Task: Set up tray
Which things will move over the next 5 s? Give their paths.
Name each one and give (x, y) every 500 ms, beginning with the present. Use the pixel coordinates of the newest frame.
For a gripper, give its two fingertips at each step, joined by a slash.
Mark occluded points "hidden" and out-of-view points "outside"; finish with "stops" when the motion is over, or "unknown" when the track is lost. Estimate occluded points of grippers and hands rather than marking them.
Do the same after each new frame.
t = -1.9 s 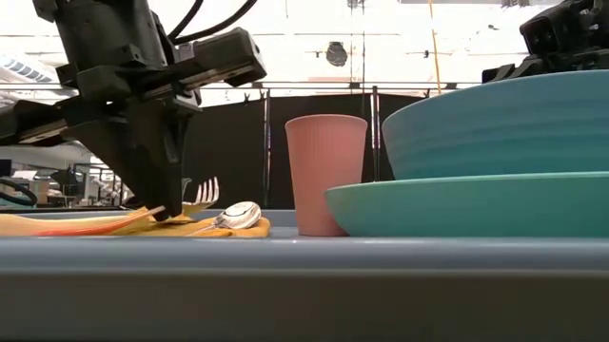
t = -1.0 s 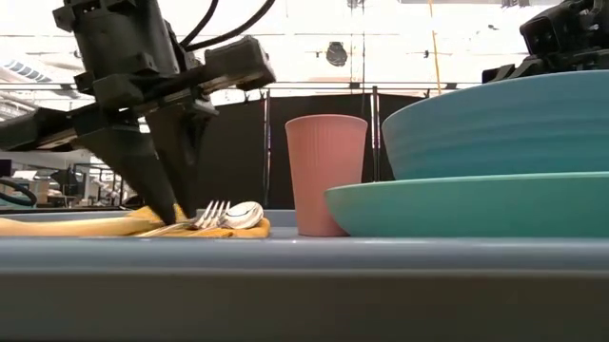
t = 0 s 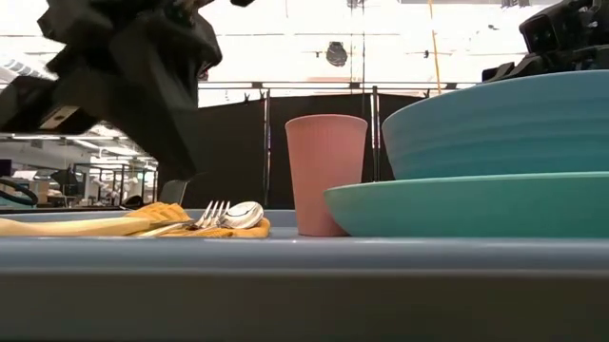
robot's left gripper: (191, 181)/(201, 175) (156, 188)/(158, 187) (116, 186)/(118, 185) (7, 180)/(9, 179) (22, 200)/(24, 199) (204, 59)/(204, 58) outside (190, 52)/(190, 52) (162, 88)/(162, 88) (157, 114)/(157, 114) (158, 119)/(158, 119)
robot's right gripper: (470, 110)/(470, 110) (470, 112)/(470, 112) (470, 112)/(470, 112) (471, 115)/(471, 115) (471, 115)/(471, 115) (482, 80)/(482, 80) (488, 67)/(488, 67) (489, 68)/(489, 68) (486, 55)/(486, 55) (475, 92)/(475, 92) (490, 90)/(490, 90)

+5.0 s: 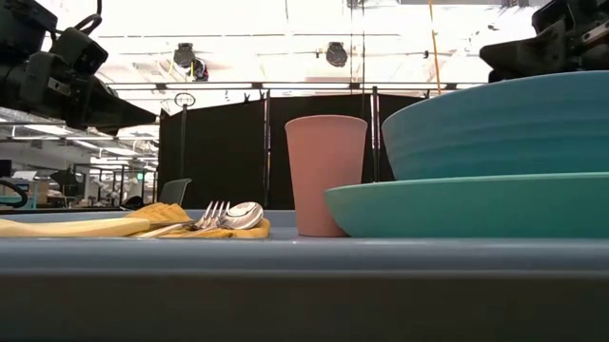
robot's left gripper: (158, 119)/(158, 119) (150, 112)/(150, 112) (155, 105)/(155, 105) (159, 115)/(159, 115) (162, 108)/(160, 106) stops
robot's right gripper: (490, 90)/(490, 90) (502, 76)/(502, 76) (507, 68)/(507, 68) (499, 79)/(499, 79) stops

